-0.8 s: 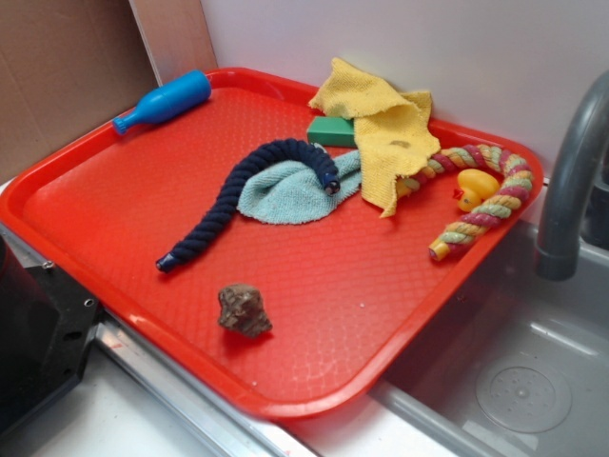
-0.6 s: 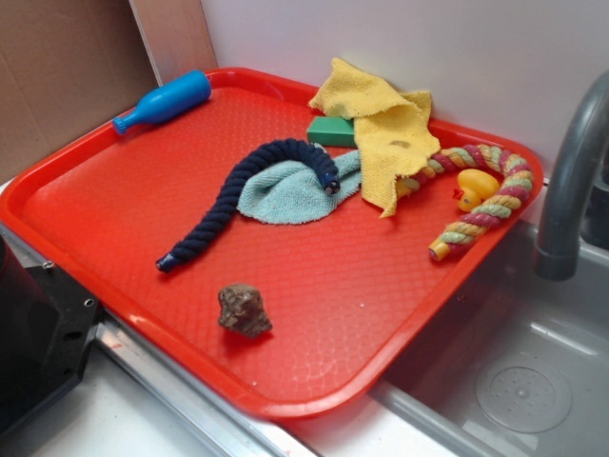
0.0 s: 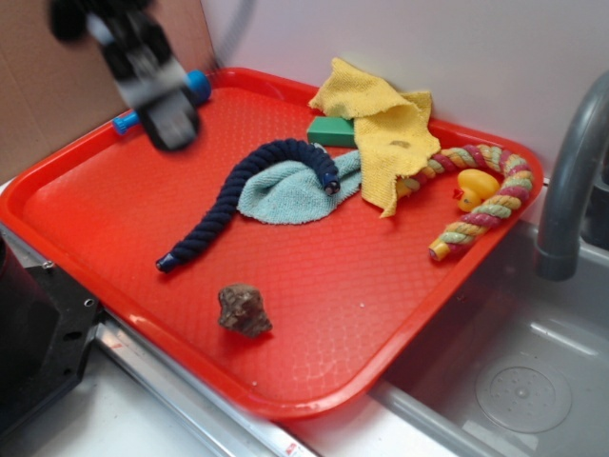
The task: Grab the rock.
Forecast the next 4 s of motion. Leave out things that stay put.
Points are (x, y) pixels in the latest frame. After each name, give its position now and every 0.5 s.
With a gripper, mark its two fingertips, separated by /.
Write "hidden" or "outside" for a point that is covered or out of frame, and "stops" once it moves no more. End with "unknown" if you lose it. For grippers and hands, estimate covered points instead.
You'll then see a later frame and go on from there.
brown rock: (244, 310) (244, 310) (244, 296) (234, 294) (232, 294) (235, 293) (236, 292) (226, 295) (215, 296)
robot's right gripper: (161, 92)/(187, 139) (242, 249)/(223, 320) (256, 288)/(240, 351) (280, 285)/(272, 332) (221, 207)/(218, 265) (215, 264)/(236, 326) (203, 292)/(224, 348) (245, 283)/(264, 335) (242, 286)/(255, 325)

